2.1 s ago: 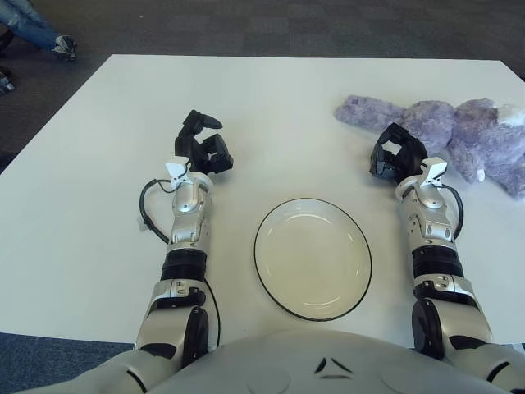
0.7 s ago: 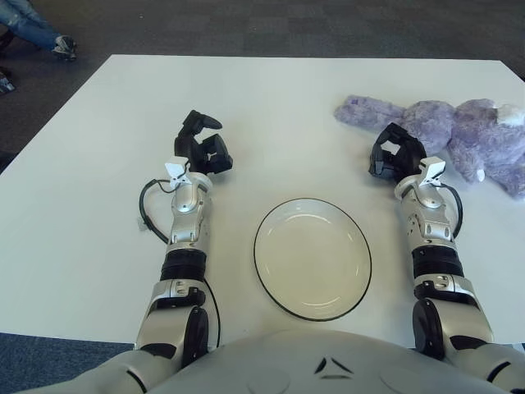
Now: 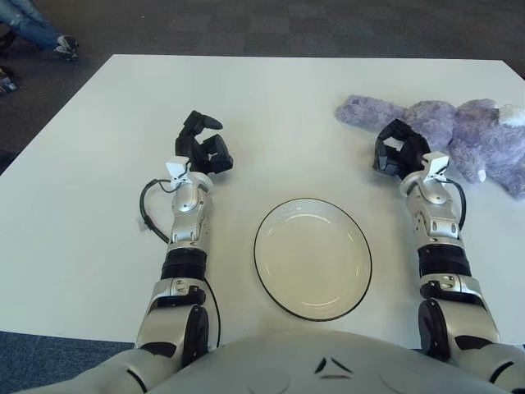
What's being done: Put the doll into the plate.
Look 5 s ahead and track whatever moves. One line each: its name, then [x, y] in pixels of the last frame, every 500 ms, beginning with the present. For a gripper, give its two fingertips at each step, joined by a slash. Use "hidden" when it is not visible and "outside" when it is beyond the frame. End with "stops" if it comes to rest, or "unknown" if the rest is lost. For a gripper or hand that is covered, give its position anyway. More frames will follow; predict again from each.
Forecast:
left gripper: [218, 135]/[222, 127] [218, 136]/[222, 128] [217, 136]/[221, 128] [219, 136]/[224, 128] [222, 133]/[228, 125] [223, 134]/[229, 128] [222, 137]/[228, 130] [222, 138]/[228, 132] stops
right gripper: [380, 141]/[377, 143] [403, 123]/[399, 122] [424, 122]/[424, 116] [439, 121]/[443, 112] [454, 119]/[462, 107] [456, 127]/[469, 108] [453, 144]/[477, 109] [460, 155]/[490, 98] [470, 162]/[503, 94] [466, 161]/[497, 94] [459, 159]/[486, 94]

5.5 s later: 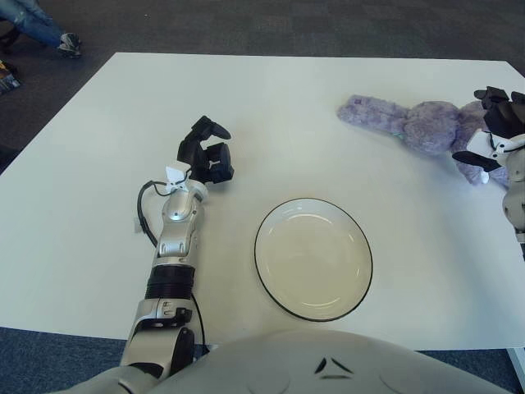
purple plush rabbit doll: [451, 135] [451, 135] [452, 135] [454, 135] [458, 135] [462, 135] [465, 135] [466, 136] [464, 138] [463, 140] [460, 142]
right gripper: [452, 156]/[474, 94] [450, 158]/[464, 97] [449, 163]/[457, 109] [451, 166]/[459, 114] [454, 167]/[463, 118] [456, 168]/[468, 122] [455, 167]/[472, 125] [452, 163]/[474, 125] [454, 161]/[475, 124] [456, 159]/[476, 123] [458, 155]/[476, 122]

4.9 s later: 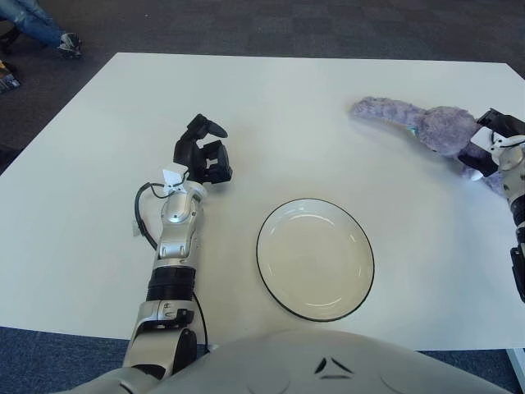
purple plush rabbit doll: [462, 141] [451, 146] [441, 151] [435, 155] [432, 159] [433, 162] [436, 165] [439, 168] stops
right gripper: [458, 158]/[477, 122] [459, 145]/[473, 120] [461, 132]/[469, 118] [462, 128]/[467, 118] [462, 130]/[465, 120] [459, 140]/[461, 125] [461, 155]/[458, 129] [462, 170]/[455, 133] [458, 183]/[450, 131] [459, 183]/[449, 130] [460, 192]/[447, 137]

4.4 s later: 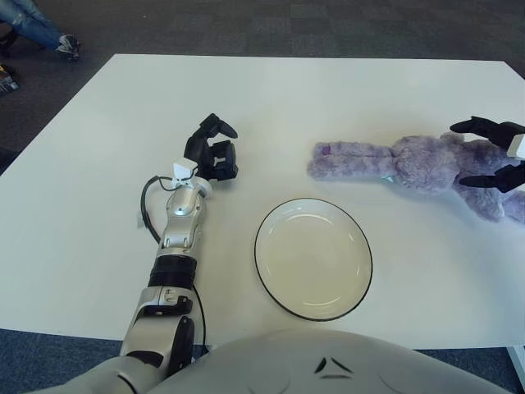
right gripper: [459, 181]/[450, 128] [460, 190]/[448, 136] [457, 196]/[445, 140] [456, 196]/[443, 141] [453, 194]/[443, 139] [449, 192]/[444, 136] [447, 190]/[444, 136] [448, 186]/[445, 138] [454, 181]/[450, 140] stops

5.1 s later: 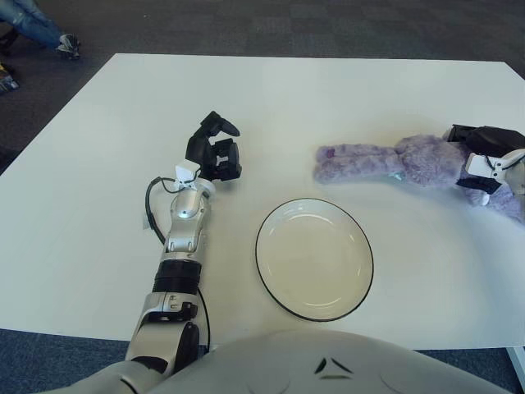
purple plush rabbit doll: [441, 167] [440, 168] [440, 165] [440, 161] [435, 149] [430, 136] [420, 121] [406, 116] [390, 114] [377, 113] [364, 116]
left gripper: [235, 143]/[240, 135] [235, 143]/[240, 135] [235, 143]/[240, 135] [235, 144]/[240, 135] [237, 144]/[242, 136] [241, 144]/[246, 136] [244, 143]/[249, 136] [246, 142]/[250, 136] [247, 142]/[252, 135] stops
right gripper: [456, 182]/[449, 143] [458, 183]/[448, 144] [461, 178]/[450, 138] [463, 172]/[452, 131] [464, 163]/[454, 117] [463, 152]/[454, 104] [463, 139]/[453, 89] [454, 131]/[438, 80] [444, 125]/[420, 74] [436, 122]/[405, 70] [428, 122]/[392, 72]

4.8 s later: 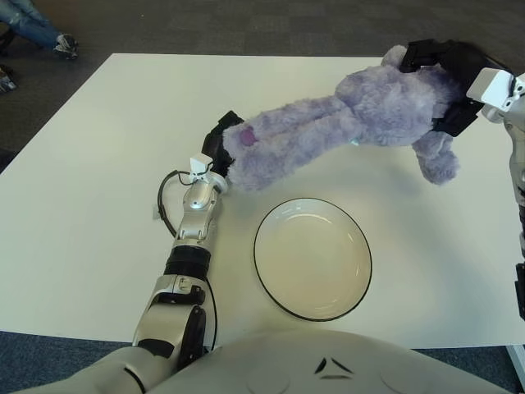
purple plush rabbit doll: [372, 113] [354, 120] [330, 140] [321, 167] [311, 191] [300, 201] [298, 204] [299, 210] [300, 216] [302, 221] [302, 225]
right gripper: [432, 123]/[400, 71] [422, 121]/[381, 72] [413, 131]/[364, 80] [409, 143]/[353, 90] [406, 154]/[344, 98] [406, 162]/[343, 103] [405, 164]/[343, 107] [405, 165]/[342, 109] [405, 169]/[342, 116] [407, 174]/[342, 125] [408, 179]/[342, 133]

